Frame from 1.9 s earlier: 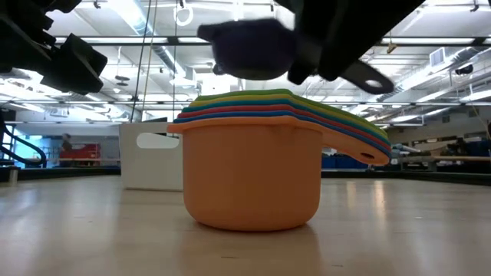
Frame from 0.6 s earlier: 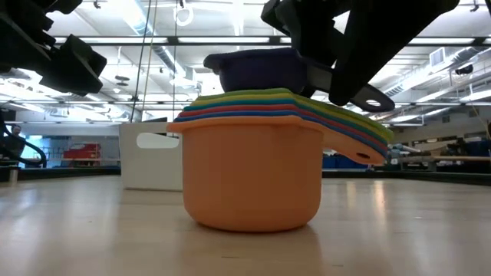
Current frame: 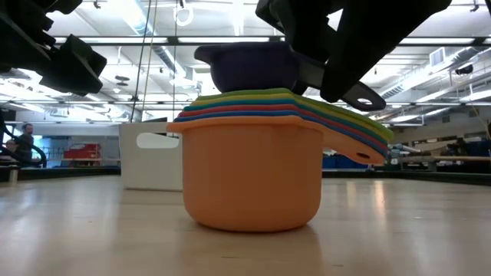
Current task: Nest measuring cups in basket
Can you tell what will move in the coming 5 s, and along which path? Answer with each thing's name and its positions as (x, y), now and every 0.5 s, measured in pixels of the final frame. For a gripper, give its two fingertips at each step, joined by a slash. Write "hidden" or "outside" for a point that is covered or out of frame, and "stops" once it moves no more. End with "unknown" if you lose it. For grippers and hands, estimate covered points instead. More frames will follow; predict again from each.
purple measuring cup: (267, 71) (264, 92) (261, 109) (261, 109) (261, 109) (261, 109) (259, 109) (244, 109) (219, 112) (197, 122) (182, 125)
green measuring cup: (261, 118) (260, 118) (259, 118) (259, 118) (259, 118) (259, 118) (257, 118) (241, 118) (217, 120) (195, 128) (179, 132)
yellow measuring cup: (260, 127) (259, 127) (258, 127) (258, 127) (258, 127) (258, 127) (256, 127) (240, 127) (214, 128) (194, 134) (176, 138)
teal measuring cup: (259, 137) (258, 137) (257, 137) (257, 137) (257, 137) (257, 137) (256, 137) (238, 137) (212, 138) (192, 141) (174, 145)
red measuring cup: (259, 149) (257, 149) (256, 149) (256, 149) (256, 149) (256, 149) (255, 149) (237, 148) (210, 148) (190, 149) (172, 152)
blue measuring cup: (258, 159) (257, 160) (256, 160) (256, 160) (256, 160) (256, 160) (255, 160) (236, 160) (209, 158) (189, 157) (169, 160)
orange measuring cup: (258, 172) (257, 173) (256, 173) (256, 173) (256, 173) (256, 173) (255, 173) (236, 172) (207, 169) (187, 165) (167, 169)
robot's left gripper: (97, 87)/(48, 65) (97, 87)/(47, 65) (97, 87)/(47, 65) (97, 88)/(48, 65) (119, 92)/(86, 74) (121, 95)/(88, 76) (119, 95)/(86, 75) (79, 90)/(16, 60) (60, 113)/outside (78, 154)/(19, 144) (98, 159)/(46, 149)
robot's right gripper: (325, 100)/(291, 100) (330, 104)/(296, 104) (337, 106)/(295, 105) (354, 112)/(315, 112) (343, 104)/(302, 116) (339, 111)/(293, 123) (338, 154)/(294, 153) (332, 175)/(303, 172) (301, 163)/(290, 166) (247, 151)/(257, 155) (237, 156)/(249, 161)

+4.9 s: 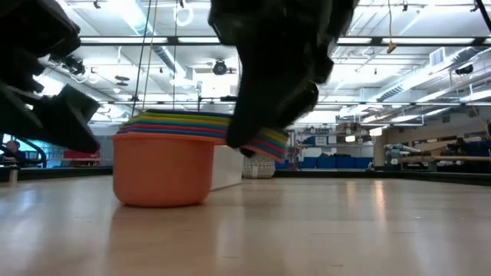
purple measuring cup: (183, 126) (179, 124) (184, 125) (179, 126) (170, 128) (162, 122) (168, 120) (185, 125) (194, 120) (204, 115) (201, 115)
green measuring cup: (180, 132) (175, 131) (180, 131) (176, 132) (167, 134) (160, 129) (167, 127) (183, 131) (193, 126) (203, 122) (199, 122)
yellow measuring cup: (177, 138) (173, 137) (178, 137) (174, 138) (164, 139) (158, 135) (165, 133) (182, 137) (191, 133) (201, 129) (197, 129)
teal measuring cup: (175, 145) (170, 144) (176, 144) (171, 144) (161, 145) (156, 142) (163, 140) (180, 144) (190, 140) (199, 136) (196, 136)
red measuring cup: (173, 153) (168, 152) (174, 152) (169, 152) (158, 151) (154, 149) (161, 147) (177, 151) (188, 148) (198, 145) (194, 145)
blue measuring cup: (170, 160) (165, 160) (171, 159) (166, 159) (155, 158) (152, 157) (160, 155) (175, 159) (186, 156) (196, 153) (192, 154)
orange measuring cup: (168, 169) (163, 168) (169, 168) (164, 167) (152, 165) (150, 165) (158, 163) (174, 168) (184, 165) (195, 162) (191, 162)
white plastic basket: (180, 156) (180, 156) (180, 156) (178, 156) (175, 156) (175, 156) (178, 156) (179, 155) (176, 153) (173, 152) (147, 146)
robot's left gripper: (94, 149)/(40, 135) (125, 167)/(93, 162) (145, 168)/(120, 164) (142, 171)/(114, 168) (126, 150)/(90, 141) (114, 151)/(76, 143) (115, 115)/(79, 100) (153, 110)/(134, 111) (154, 127)/(139, 128) (128, 143)/(123, 144) (70, 143)/(65, 143)
robot's right gripper: (231, 146)/(244, 153) (210, 143)/(223, 148) (214, 146)/(226, 149) (212, 152)/(223, 154) (207, 153)/(218, 154) (203, 140)/(214, 142) (206, 128)/(216, 131) (242, 151)/(248, 152) (261, 159)/(266, 158) (256, 127)/(260, 132) (266, 132)/(270, 138)

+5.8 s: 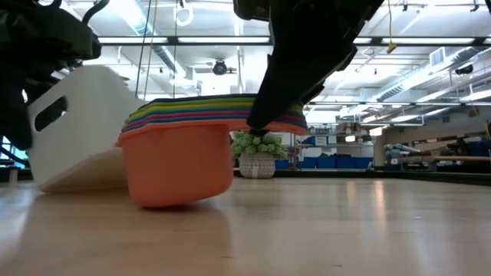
purple measuring cup: (196, 114) (194, 114) (198, 116) (214, 120) (220, 120) (228, 125) (226, 130) stops
green measuring cup: (194, 121) (191, 122) (196, 124) (212, 127) (218, 127) (227, 132) (225, 135) stops
yellow measuring cup: (192, 128) (189, 129) (193, 131) (211, 134) (216, 134) (226, 138) (224, 141) stops
teal measuring cup: (189, 136) (187, 137) (191, 140) (208, 143) (214, 143) (225, 145) stops
red measuring cup: (187, 145) (184, 146) (189, 149) (206, 152) (212, 152) (223, 153) stops
blue measuring cup: (186, 154) (182, 156) (187, 158) (205, 161) (211, 161) (222, 162) stops
orange measuring cup: (184, 163) (181, 165) (185, 167) (203, 171) (209, 171) (221, 171) stops
white plastic basket: (104, 136) (103, 147) (104, 154) (112, 155) (112, 155) (112, 155) (112, 155) (117, 155) (123, 155) stops
robot's left gripper: (47, 151)/(24, 149) (67, 142)/(30, 139) (87, 110)/(52, 104) (93, 12)/outside (99, 2)/outside (96, 60)/(62, 13) (88, 65)/(50, 18) (144, 144)/(148, 135) (143, 202)/(144, 208) (105, 164)/(109, 162) (77, 75)/(76, 78)
robot's right gripper: (253, 126)/(255, 132) (257, 127)/(256, 133) (269, 135)/(261, 137) (298, 152)/(280, 148) (298, 147)/(275, 140) (295, 138)/(273, 135) (284, 135)/(256, 131) (314, 99)/(282, 102) (326, 127)/(298, 124) (319, 127)/(294, 123) (284, 112)/(270, 111)

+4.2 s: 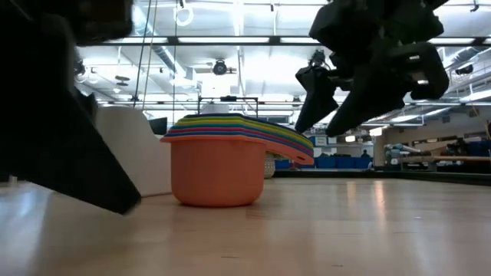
white plastic basket: (126, 155) (126, 155) (126, 155) (126, 155) (128, 155) (132, 155) (141, 151) (156, 141) (177, 157) (177, 148) (184, 159)
robot's left gripper: (129, 202)/(128, 206) (98, 121)/(97, 118) (52, 85)/(38, 98) (72, 84)/(52, 90) (79, 123)/(56, 128) (67, 134)/(57, 135) (73, 133)/(70, 133) (84, 121)/(82, 121) (107, 137)/(105, 137) (113, 133)/(112, 133) (121, 140)/(109, 141)
robot's right gripper: (324, 133)/(296, 129) (302, 110)/(283, 106) (280, 109)/(266, 109) (279, 108)/(265, 108) (279, 108)/(266, 109) (279, 105)/(267, 109) (273, 92)/(262, 98) (272, 83)/(261, 93) (267, 73)/(259, 84) (264, 68)/(259, 80) (265, 66)/(259, 78)

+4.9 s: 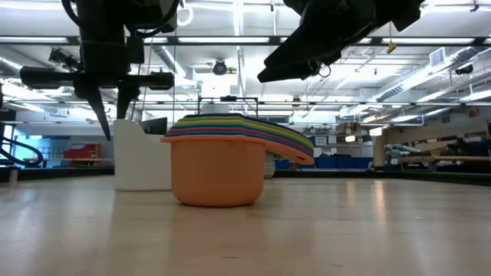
purple measuring cup: (225, 130) (225, 130) (225, 130) (225, 130) (225, 130) (225, 130) (225, 130) (223, 130) (217, 130) (205, 129) (203, 128)
green measuring cup: (224, 136) (224, 136) (224, 136) (224, 136) (224, 136) (224, 136) (224, 136) (222, 136) (216, 136) (204, 135) (202, 134)
yellow measuring cup: (223, 142) (223, 142) (223, 142) (223, 142) (223, 142) (223, 142) (223, 142) (221, 142) (216, 141) (203, 140) (201, 140)
teal measuring cup: (222, 148) (222, 148) (222, 148) (222, 148) (222, 148) (222, 148) (222, 148) (220, 148) (214, 147) (202, 146) (200, 146)
red measuring cup: (222, 155) (222, 155) (222, 155) (222, 155) (222, 155) (222, 155) (222, 155) (219, 155) (213, 154) (201, 153) (199, 152)
blue measuring cup: (221, 163) (221, 163) (221, 163) (221, 163) (221, 163) (221, 163) (221, 163) (219, 162) (213, 161) (201, 160) (198, 159)
orange measuring cup: (221, 170) (221, 170) (221, 170) (221, 170) (221, 170) (221, 170) (221, 170) (218, 170) (212, 169) (200, 167) (197, 167)
robot's left gripper: (118, 140)/(110, 141) (139, 113)/(115, 116) (178, 77)/(165, 70) (183, 87)/(182, 80) (169, 74)/(171, 63) (149, 91)/(147, 75) (141, 110)/(139, 95) (140, 158)/(139, 154) (157, 179)/(168, 176) (122, 168)/(132, 166) (130, 170)/(147, 170)
robot's right gripper: (264, 65)/(258, 78) (272, 77)/(265, 87) (297, 80)/(277, 85) (325, 99)/(291, 102) (313, 96)/(284, 99) (277, 122)/(252, 118) (284, 147)/(257, 144) (274, 163)/(255, 161) (265, 155)/(252, 156) (247, 144)/(238, 147) (251, 152)/(239, 154)

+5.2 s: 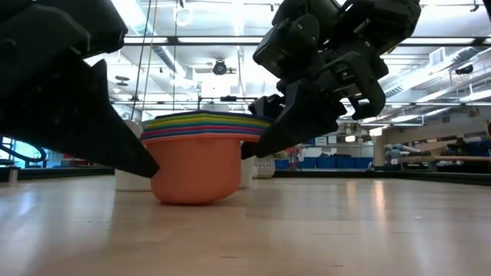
purple measuring cup: (206, 127) (205, 106) (204, 85) (199, 69) (189, 60) (190, 78) (192, 95) (194, 109) (196, 123) (199, 132) (199, 136)
green measuring cup: (205, 133) (203, 112) (202, 90) (197, 73) (187, 64) (189, 82) (191, 99) (192, 113) (194, 127) (198, 136) (199, 140)
yellow measuring cup: (204, 140) (202, 117) (200, 95) (195, 77) (186, 68) (187, 86) (189, 103) (191, 117) (193, 131) (197, 140) (198, 143)
teal measuring cup: (203, 146) (200, 123) (198, 100) (193, 82) (183, 72) (185, 89) (188, 107) (189, 121) (192, 134) (196, 144) (197, 147)
red measuring cup: (201, 153) (198, 129) (196, 105) (191, 87) (182, 77) (184, 94) (186, 111) (188, 125) (190, 139) (196, 148) (196, 152)
blue measuring cup: (200, 159) (197, 135) (194, 111) (188, 92) (179, 81) (182, 99) (185, 116) (186, 130) (189, 144) (195, 153) (195, 156)
orange measuring cup: (199, 167) (196, 142) (192, 118) (186, 98) (178, 87) (180, 104) (183, 121) (185, 135) (188, 149) (194, 158) (195, 162)
robot's left gripper: (138, 168)/(154, 170) (164, 173)/(184, 184) (164, 133)/(182, 133) (159, 101)/(174, 95) (155, 88)/(169, 84) (157, 102)/(172, 110) (163, 115)/(177, 125) (162, 123)/(178, 133) (155, 140)/(171, 150) (145, 146)/(162, 156) (139, 134)/(153, 138)
robot's right gripper: (254, 151)/(240, 153) (251, 148)/(238, 150) (237, 130)/(225, 134) (218, 110)/(210, 116) (207, 98)/(201, 104) (207, 102)/(203, 107) (212, 109)/(208, 114) (211, 128)/(207, 131) (208, 136)/(205, 139) (213, 143)/(212, 146) (222, 146)/(221, 147)

